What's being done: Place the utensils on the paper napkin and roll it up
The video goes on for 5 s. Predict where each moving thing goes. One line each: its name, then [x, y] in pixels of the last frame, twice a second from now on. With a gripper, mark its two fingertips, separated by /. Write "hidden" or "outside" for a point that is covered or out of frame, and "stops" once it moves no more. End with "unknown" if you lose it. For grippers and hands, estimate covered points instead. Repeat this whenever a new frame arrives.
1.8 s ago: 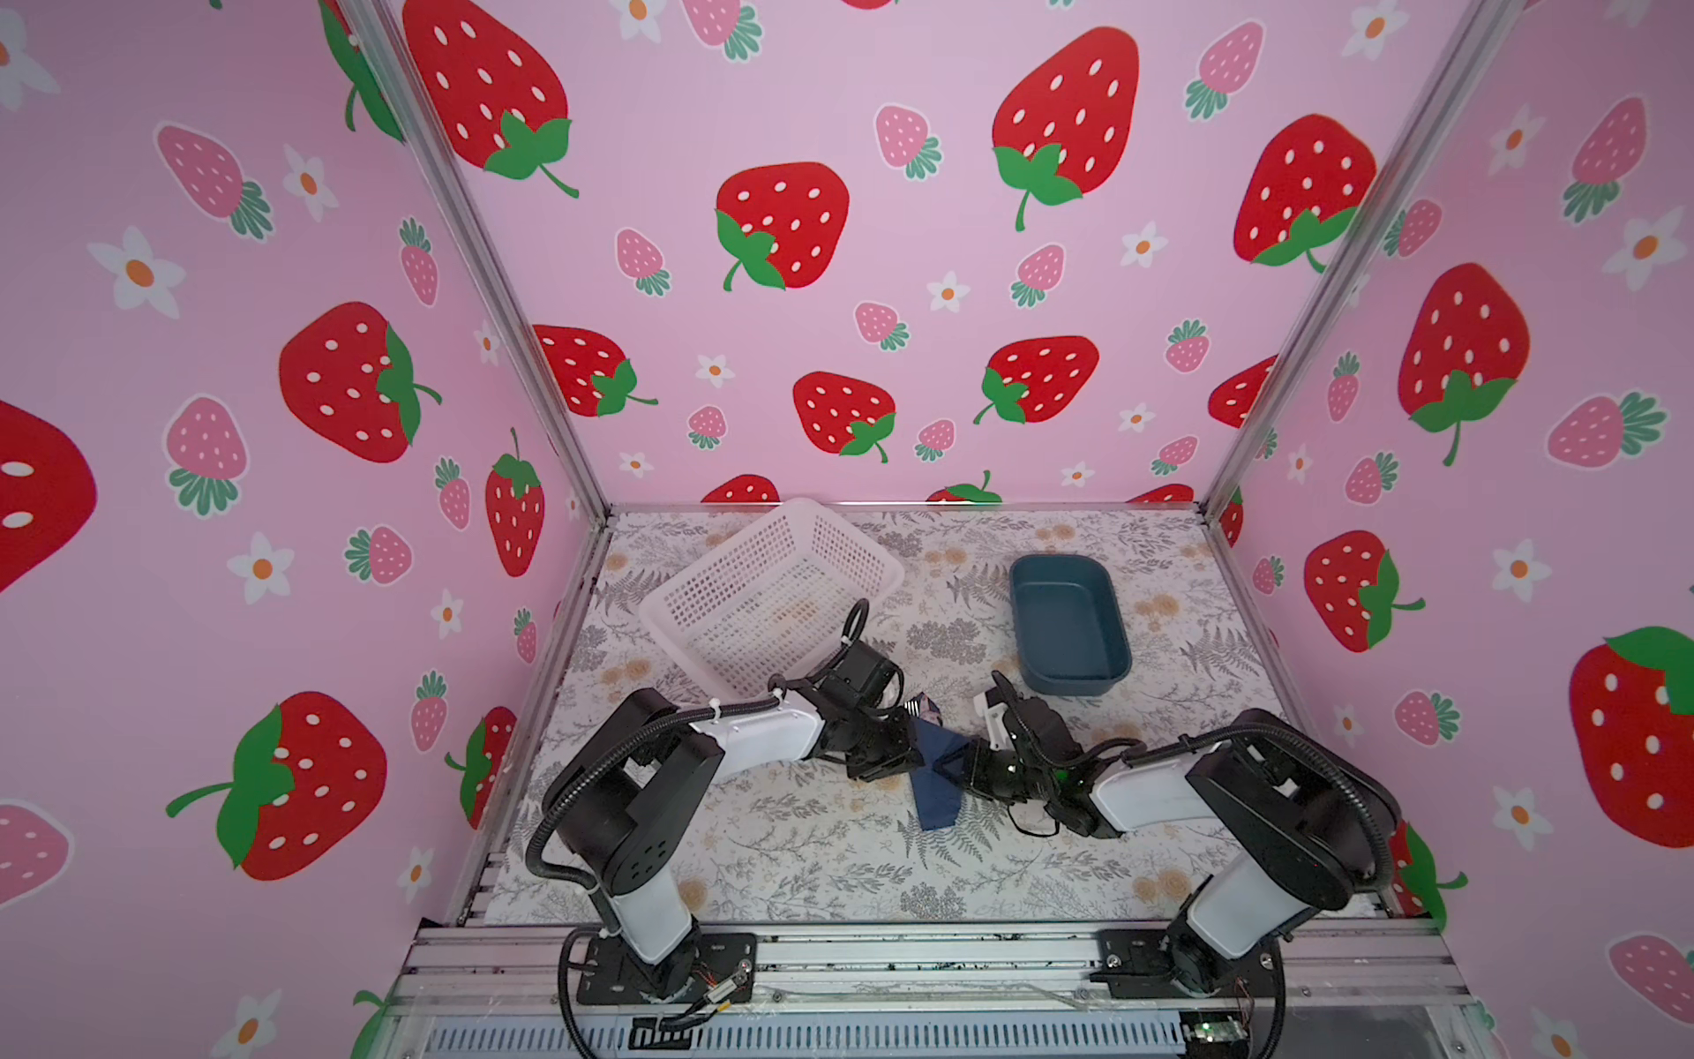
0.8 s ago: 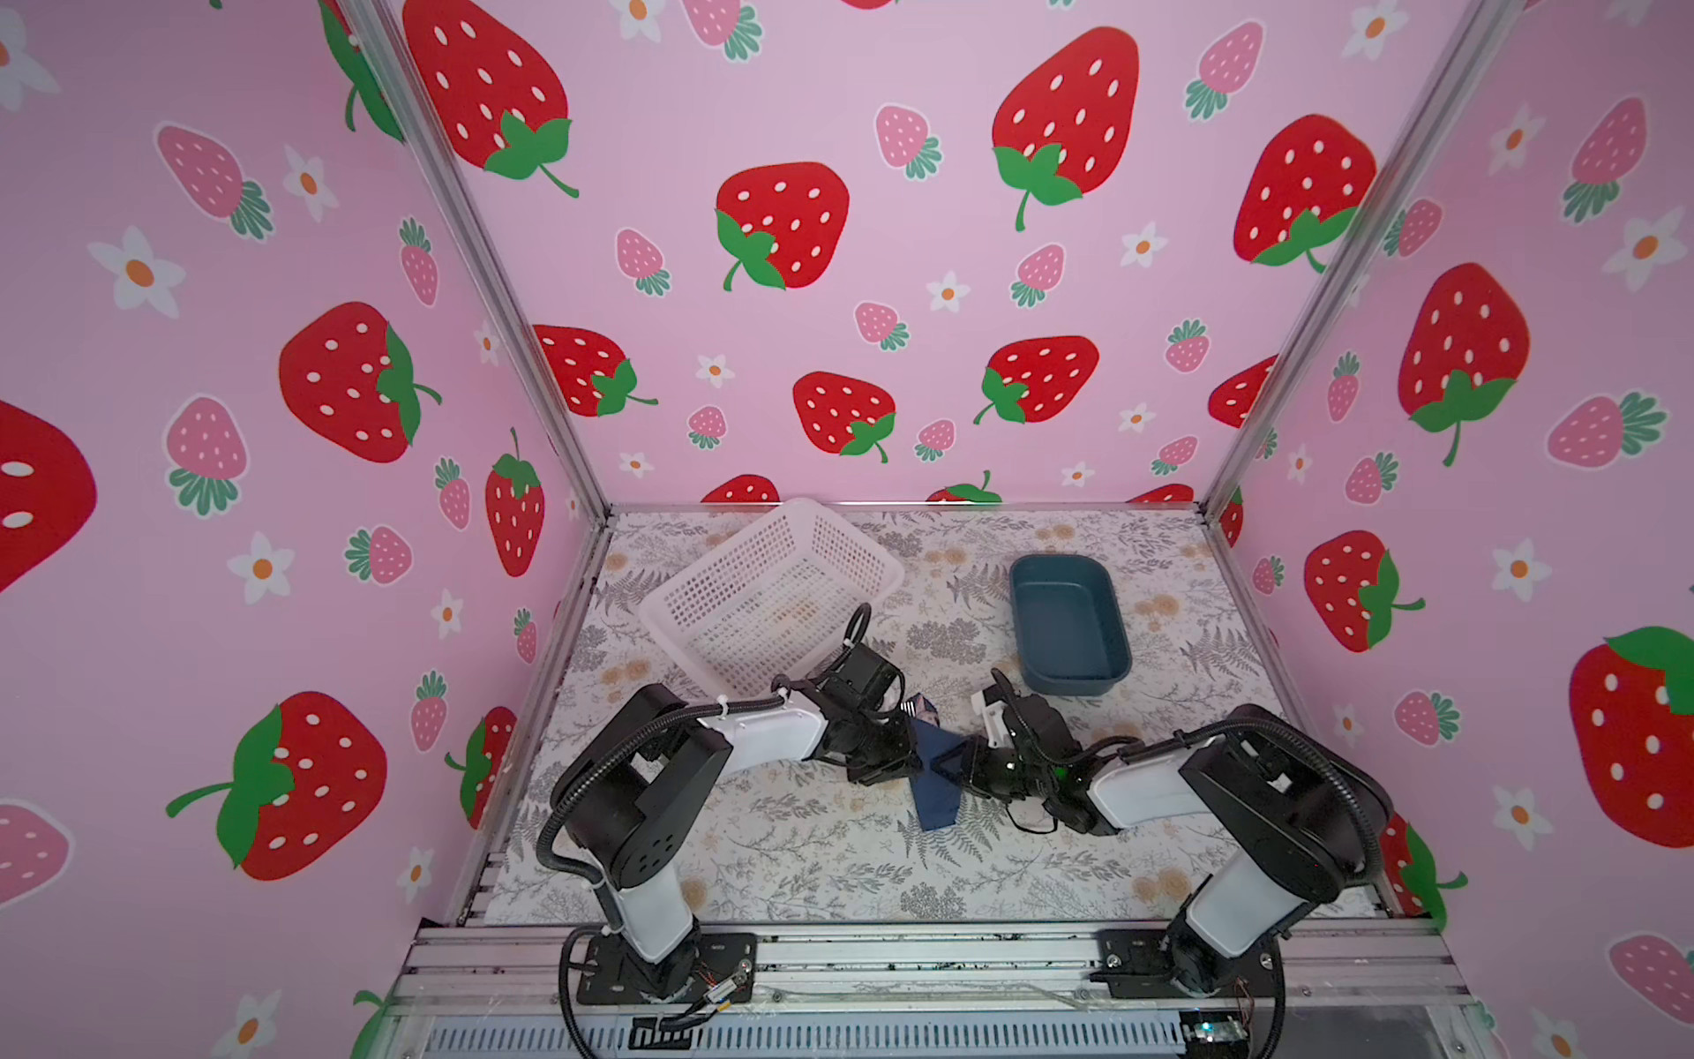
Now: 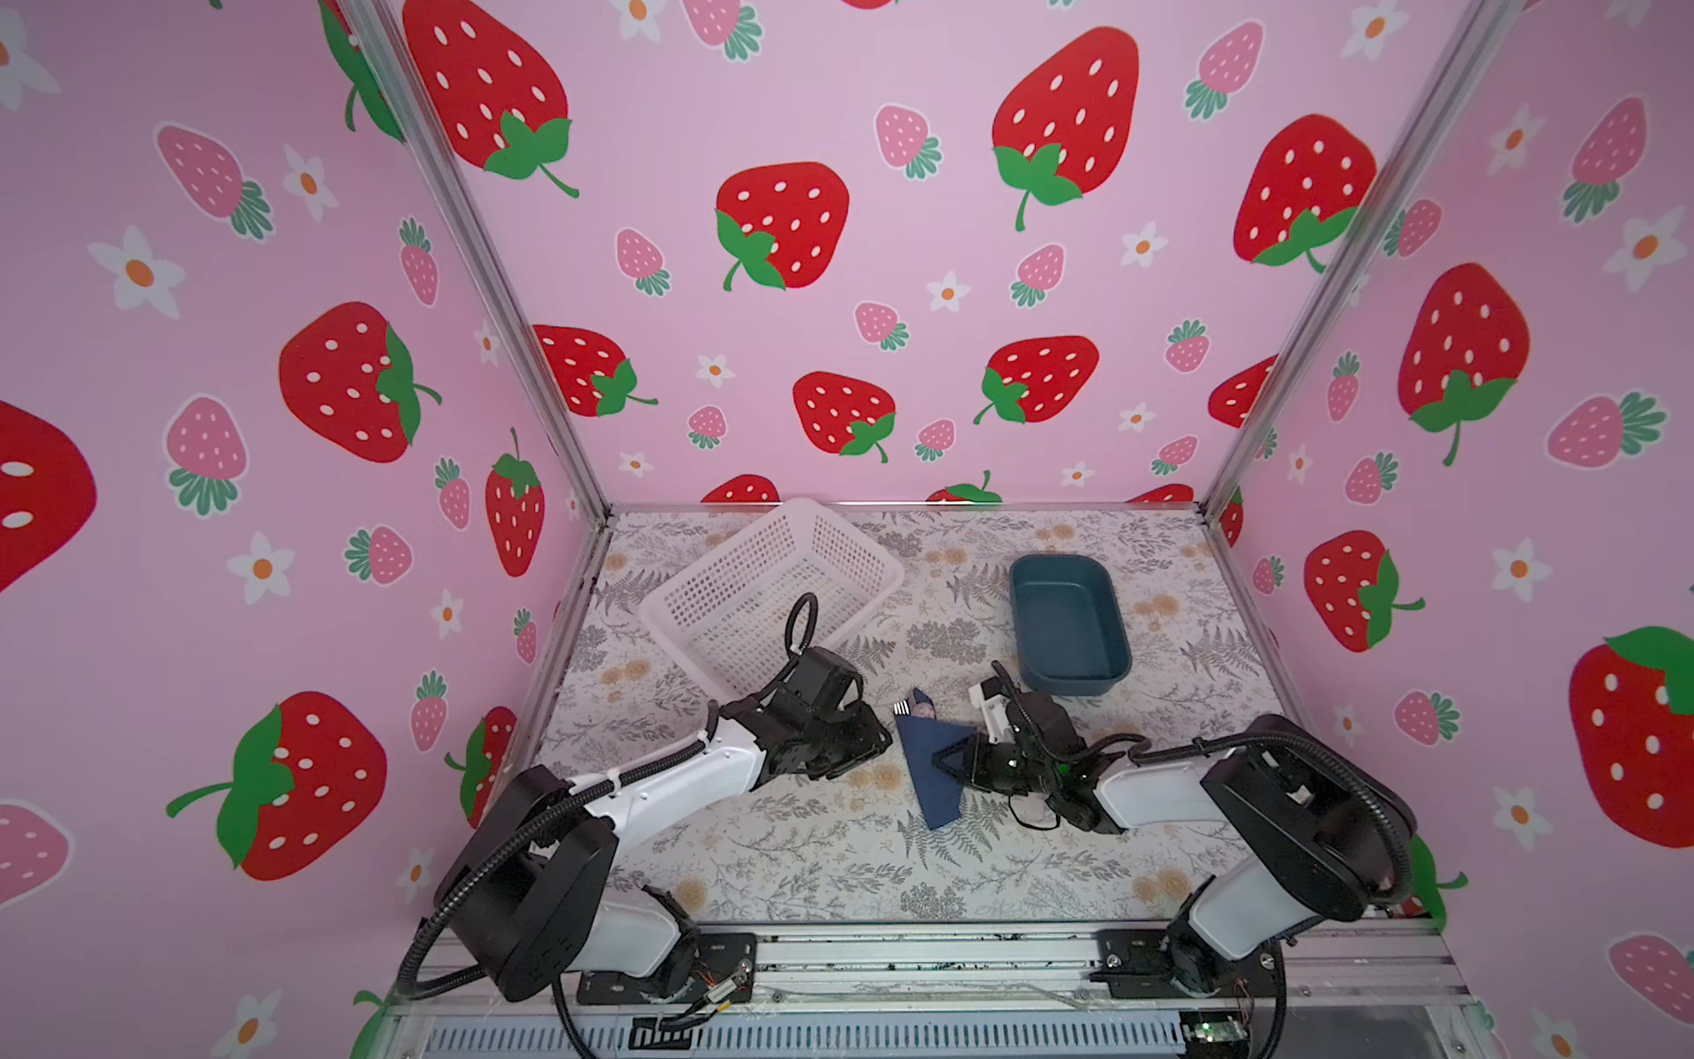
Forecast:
blue paper napkin: [937, 768] [937, 755] [944, 705] [948, 674] [947, 669] [945, 664] stops
metal utensils: [929, 749] [929, 737] [934, 689] [934, 659] [934, 653] [934, 648] stops
left gripper: [889, 733]/[884, 747] [884, 723]/[877, 742] [899, 686]/[893, 694] [916, 667]/[911, 677] [917, 663]/[912, 673] [928, 650]/[923, 661] [940, 642]/[935, 655] stops
right gripper: [934, 752]/[932, 762] [934, 742]/[932, 753] [942, 697]/[939, 707] [942, 667]/[940, 677] [940, 664]/[940, 674] [942, 658]/[940, 669] [940, 651]/[940, 662] [940, 649]/[940, 659] [941, 648]/[940, 658] [942, 645]/[940, 656] [952, 639]/[949, 649]

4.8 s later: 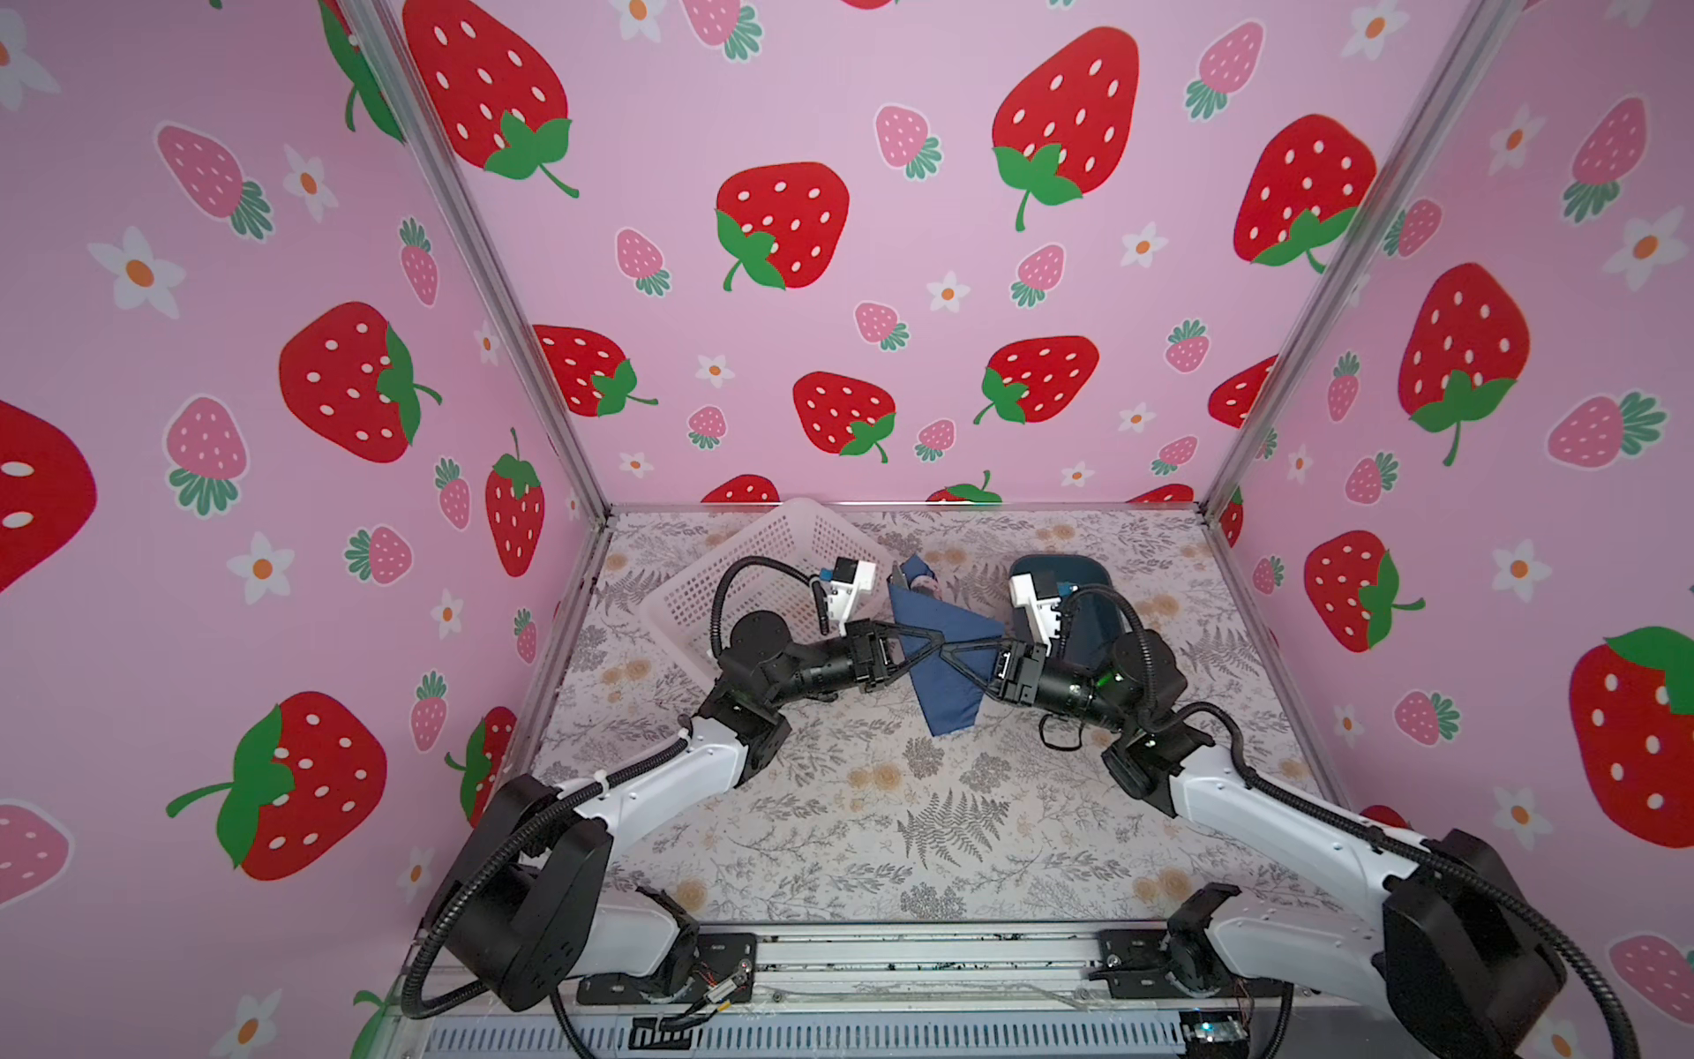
right gripper: [942, 643]/[940, 654] [970, 629]/[968, 640] [978, 614]/[975, 624] [972, 608]/[970, 619] [959, 623]/[956, 635] [945, 638]/[942, 650] [935, 652]/[934, 663] [928, 665]/[928, 675] stops

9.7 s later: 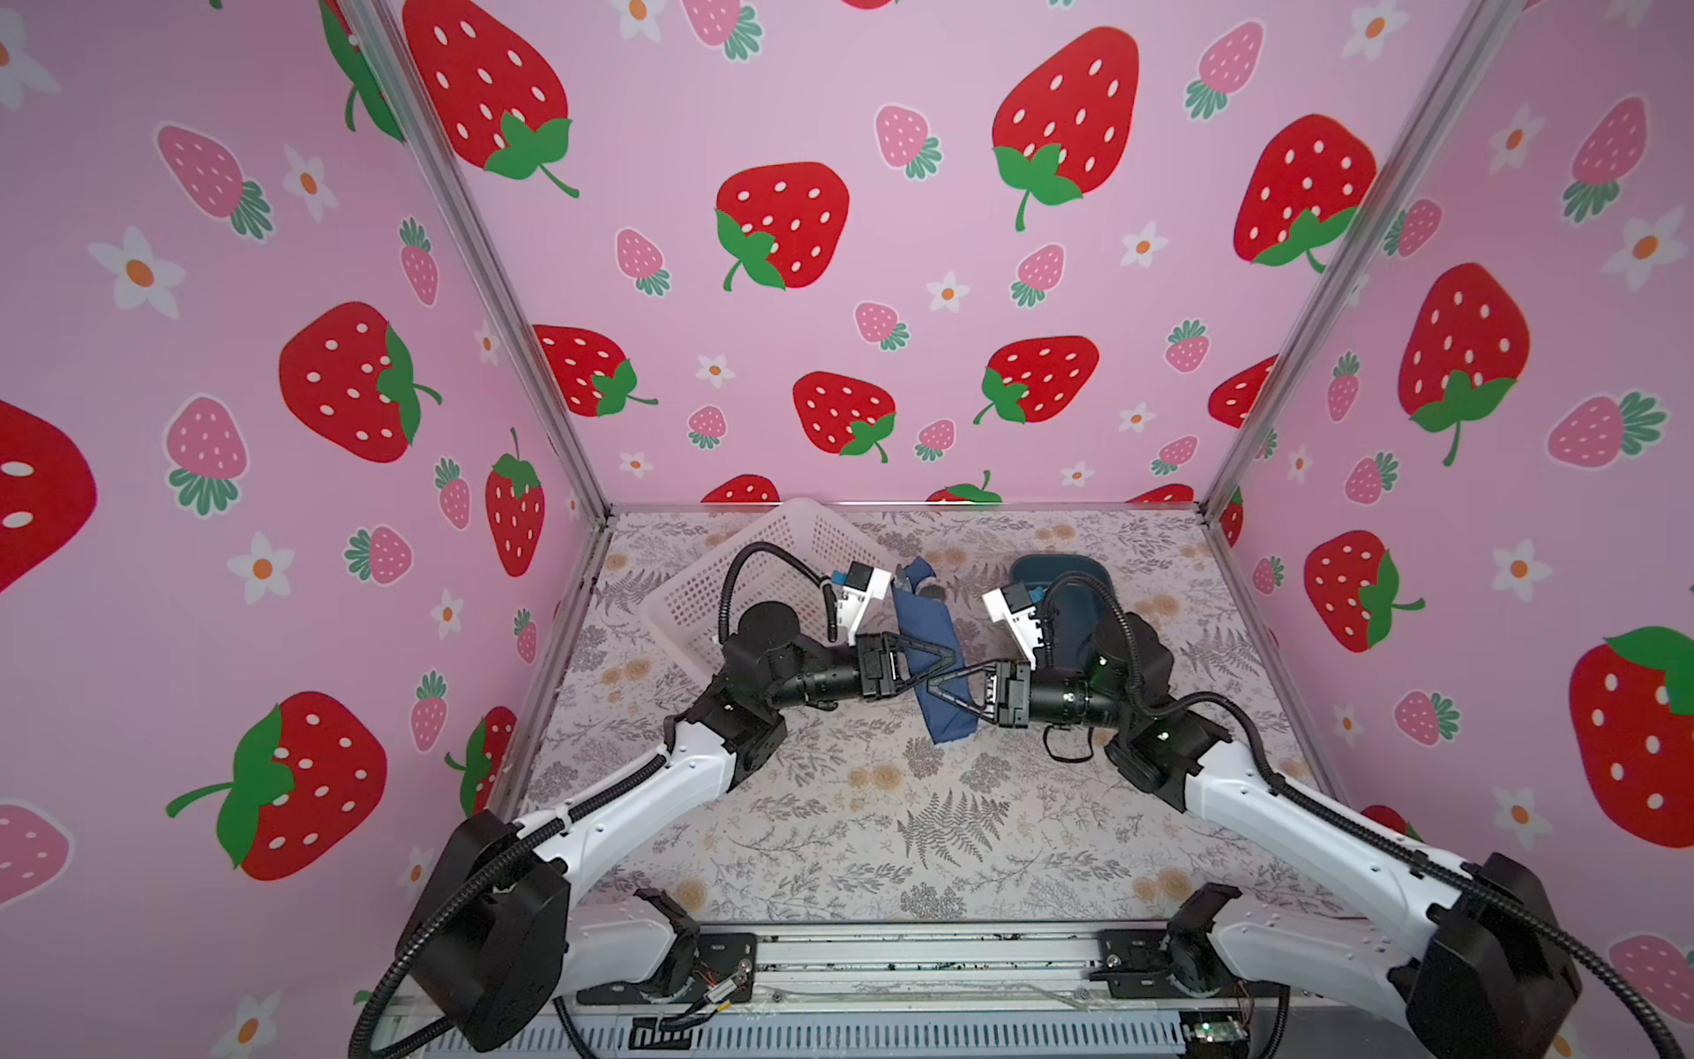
blue paper napkin: [932, 659] [932, 659] [921, 652] [907, 642] [892, 630] [869, 621] [855, 624] [851, 630] [855, 641] [865, 657] [886, 671]
metal utensils: [932, 643] [932, 643] [921, 636] [905, 626] [889, 615] [865, 605] [849, 608] [847, 614] [852, 626] [860, 643] [882, 658]
white plastic basket: [770, 601] [770, 601] [770, 601] [770, 601] [770, 601] [770, 601] [770, 601] [791, 632] [832, 667] [873, 683] [873, 683]
left gripper: [953, 649]/[950, 657] [953, 649]/[950, 657] [941, 640]/[938, 649] [925, 629]/[922, 639] [908, 617]/[905, 628] [885, 606]/[882, 617] [871, 608]/[868, 618] [868, 617]/[865, 628] [873, 630]/[869, 641] [881, 646]/[876, 657] [901, 661]/[896, 671]
right gripper: [929, 680]/[929, 691] [927, 680]/[927, 691] [942, 668]/[942, 678] [963, 650]/[963, 661] [973, 634]/[973, 645] [911, 613]/[910, 627] [877, 593]/[873, 609] [881, 617]/[877, 630] [903, 642]/[901, 653] [929, 641]/[929, 651] [952, 646]/[952, 657]

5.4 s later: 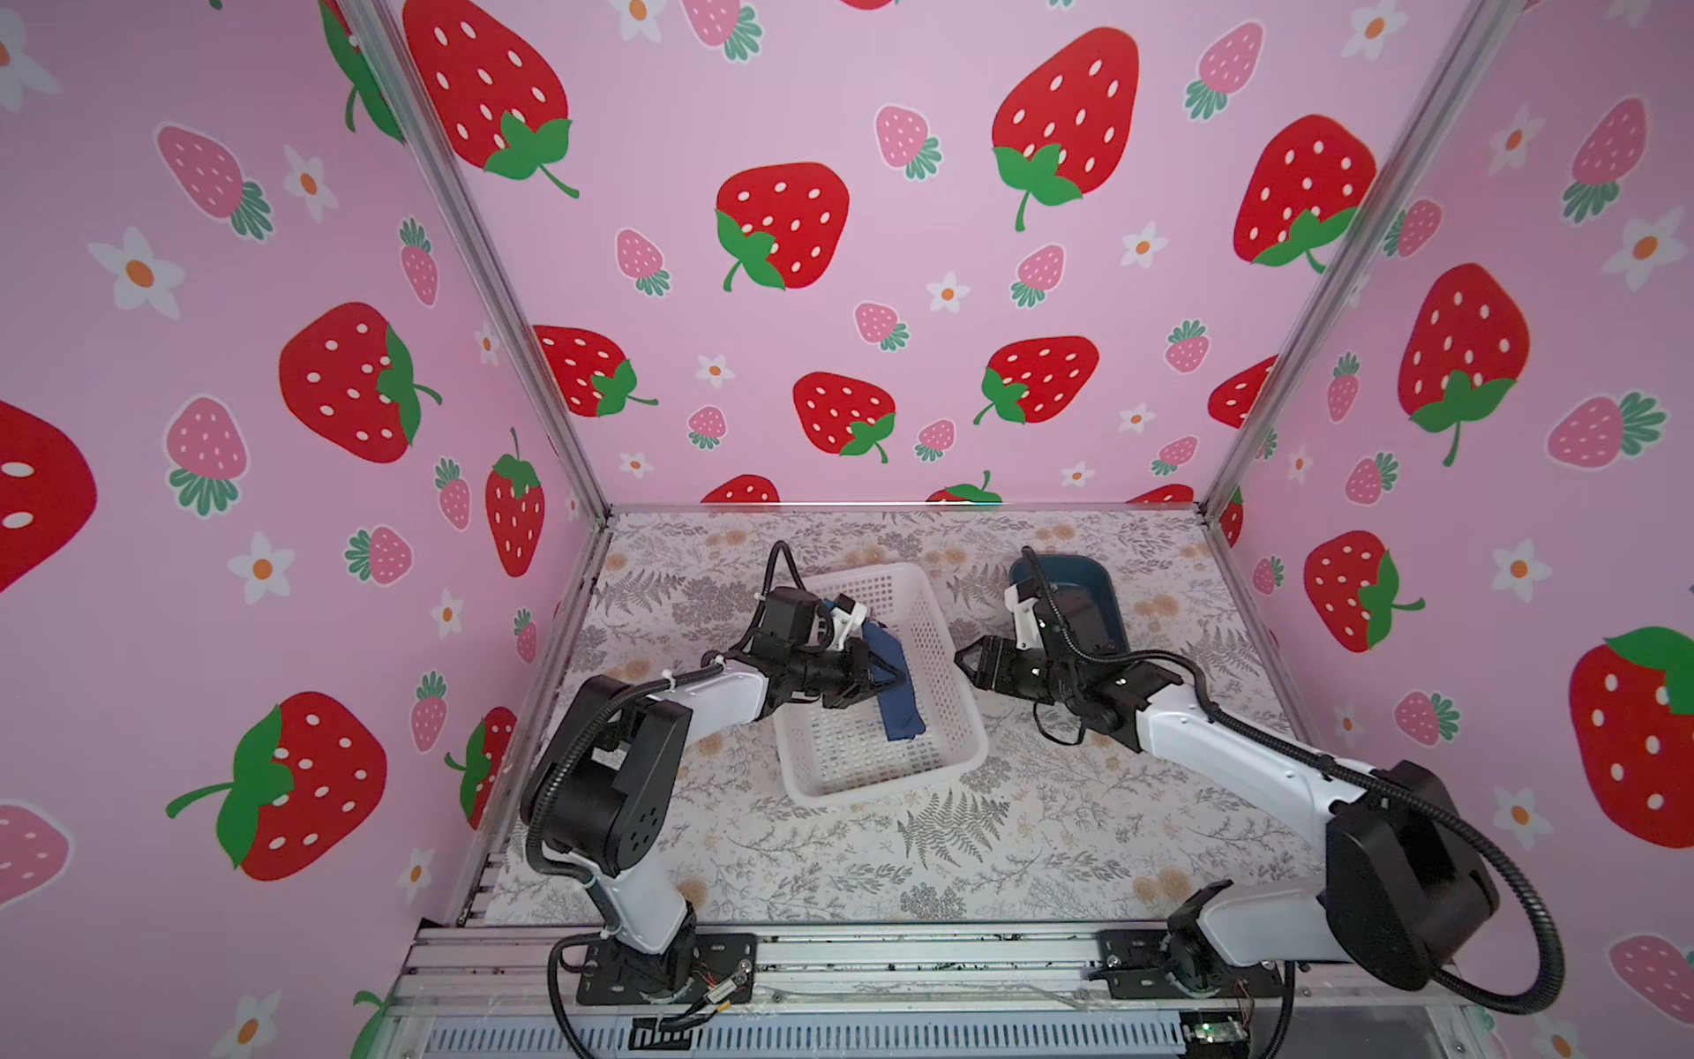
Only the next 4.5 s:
right gripper: [956, 654]/[956, 665] [941, 673]/[941, 684] [924, 684]/[924, 694] [924, 686]/[924, 697] [924, 688]/[924, 699] [928, 687]/[928, 698] [936, 684]/[936, 694] [943, 681]/[943, 692] [958, 686]/[958, 697] [1024, 649]/[1027, 670]

